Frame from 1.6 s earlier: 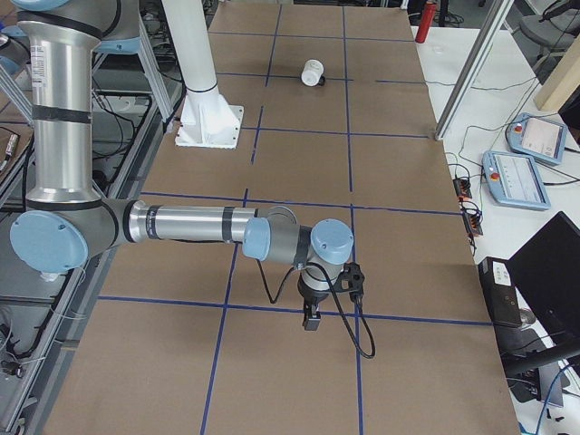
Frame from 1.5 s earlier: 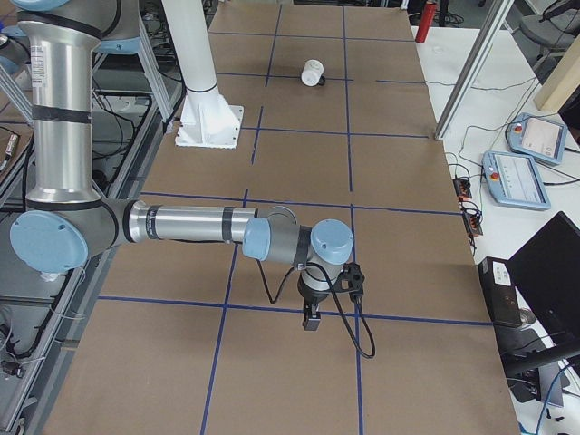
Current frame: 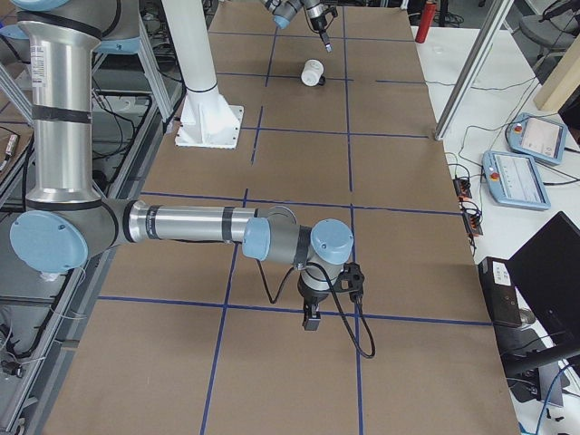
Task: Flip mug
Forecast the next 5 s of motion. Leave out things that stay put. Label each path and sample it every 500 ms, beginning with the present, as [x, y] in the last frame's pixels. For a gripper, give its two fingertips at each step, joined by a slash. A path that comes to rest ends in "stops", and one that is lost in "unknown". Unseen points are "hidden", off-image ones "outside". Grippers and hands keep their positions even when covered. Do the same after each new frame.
white mug with black handle: [313, 73] [313, 73] [313, 73] [311, 73] [307, 73] [304, 79] [302, 88] [299, 96] [308, 108] [305, 112] [299, 118]
left gripper: [330, 52]/[329, 51] [321, 57]/[321, 56] [313, 62]/[313, 60] [306, 65]/[307, 63] [302, 67]/[302, 65] [300, 74]/[301, 72] [300, 85]/[300, 83] [300, 96]/[300, 94] [308, 110]/[308, 107] [304, 116]/[304, 112] [295, 121]/[296, 118]

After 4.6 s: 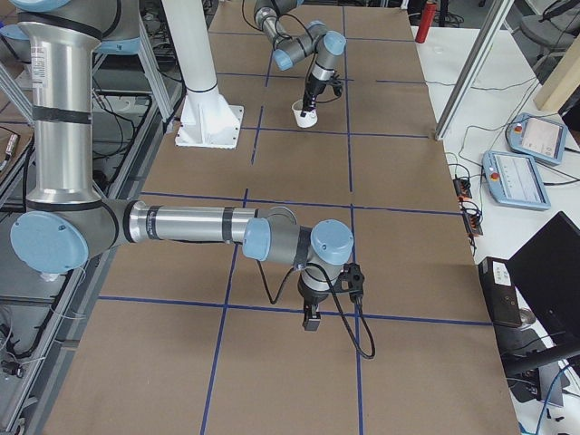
white mug with black handle: [304, 113] [298, 120] stops
left gripper: [303, 117]/[303, 113] [293, 123]/[294, 119] [291, 122]/[291, 119] [306, 101]/[306, 97] [323, 74]/[323, 71] [336, 36]/[336, 34] outside outside outside outside outside

